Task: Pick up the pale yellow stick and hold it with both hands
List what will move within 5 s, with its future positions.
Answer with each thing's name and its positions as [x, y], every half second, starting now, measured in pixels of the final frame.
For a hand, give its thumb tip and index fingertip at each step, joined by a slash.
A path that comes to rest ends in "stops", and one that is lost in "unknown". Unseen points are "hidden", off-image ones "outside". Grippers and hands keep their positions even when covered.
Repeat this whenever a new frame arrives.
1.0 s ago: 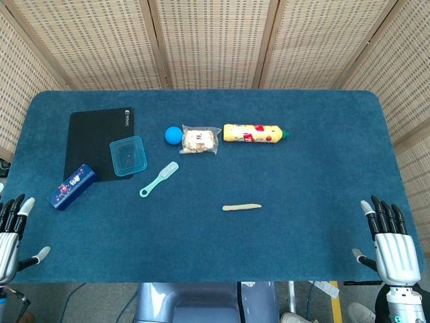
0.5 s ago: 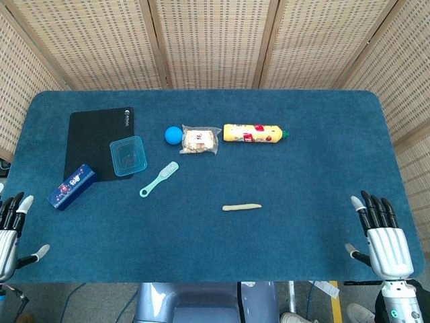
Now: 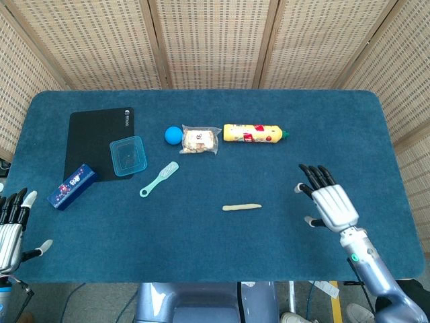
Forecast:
pale yellow stick: [242, 207] [242, 207] [242, 207] [242, 207] [241, 208] [238, 209] [228, 204] [214, 197] [203, 194] stops
left robot hand: [50, 242]/[34, 193] [47, 240]/[30, 191] [48, 240]/[31, 192] [47, 240]/[30, 191] [46, 240]/[30, 191] [48, 238]/[32, 190] [67, 227]/[59, 180] [107, 209]/[111, 170] [148, 199]/[160, 179] [175, 201]/[187, 183] [179, 203]/[191, 186]
right robot hand: [307, 219]/[297, 190] [269, 209]/[264, 194] [258, 211]/[254, 199] [254, 211]/[251, 201] [253, 211]/[251, 203] [250, 211]/[248, 204] [240, 207]/[238, 201] [227, 202]/[225, 196] [216, 200]/[214, 193] stops

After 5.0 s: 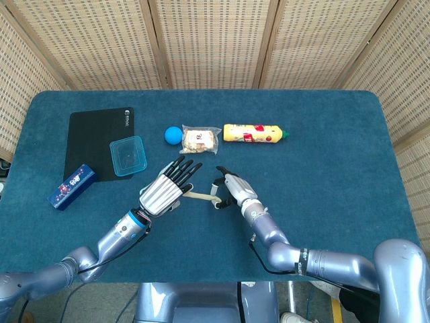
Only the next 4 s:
pale yellow stick: [200, 196] [201, 196] [203, 196] [204, 196] [205, 197] [207, 197] [207, 195] [195, 187] [155, 177]
left robot hand: [179, 203]/[191, 186] [184, 201]/[196, 186] [189, 199]/[200, 186] [191, 198]/[201, 186] [194, 196]/[202, 187] [195, 197]/[203, 188] [193, 196]/[199, 187] [174, 188]/[178, 179] [140, 177]/[144, 168]
right robot hand: [214, 201]/[212, 195] [214, 201]/[212, 195] [216, 201]/[214, 195] [216, 201]/[214, 196] [217, 201]/[216, 196] [219, 201]/[217, 196] [222, 200]/[220, 194] [234, 193]/[233, 187] [256, 188]/[256, 183]

